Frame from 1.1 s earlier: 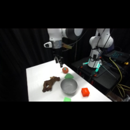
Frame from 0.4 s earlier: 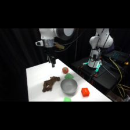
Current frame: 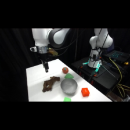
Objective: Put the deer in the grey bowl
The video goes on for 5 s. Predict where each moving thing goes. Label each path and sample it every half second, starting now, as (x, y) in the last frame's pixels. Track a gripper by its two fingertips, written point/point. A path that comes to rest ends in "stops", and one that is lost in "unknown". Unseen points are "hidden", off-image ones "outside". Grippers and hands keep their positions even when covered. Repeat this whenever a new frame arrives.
brown plush deer: (50, 83) (50, 83) (50, 83) (50, 83) (50, 81) (48, 73) (53, 68) (60, 71) (65, 79) (65, 81) (65, 83)
robot gripper: (47, 72)/(44, 67) (49, 79)/(46, 74) (51, 83)/(49, 78) (51, 83)/(50, 80) (51, 81)/(50, 80) (50, 73)/(49, 71) (56, 67)/(55, 65) (63, 70)/(62, 69) (69, 78)/(68, 77) (69, 81)/(67, 79) (68, 83)/(67, 82)

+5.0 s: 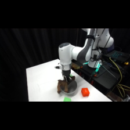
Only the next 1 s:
robot gripper: (68, 83)/(67, 82) (67, 77)/(64, 73) (66, 70)/(61, 65)

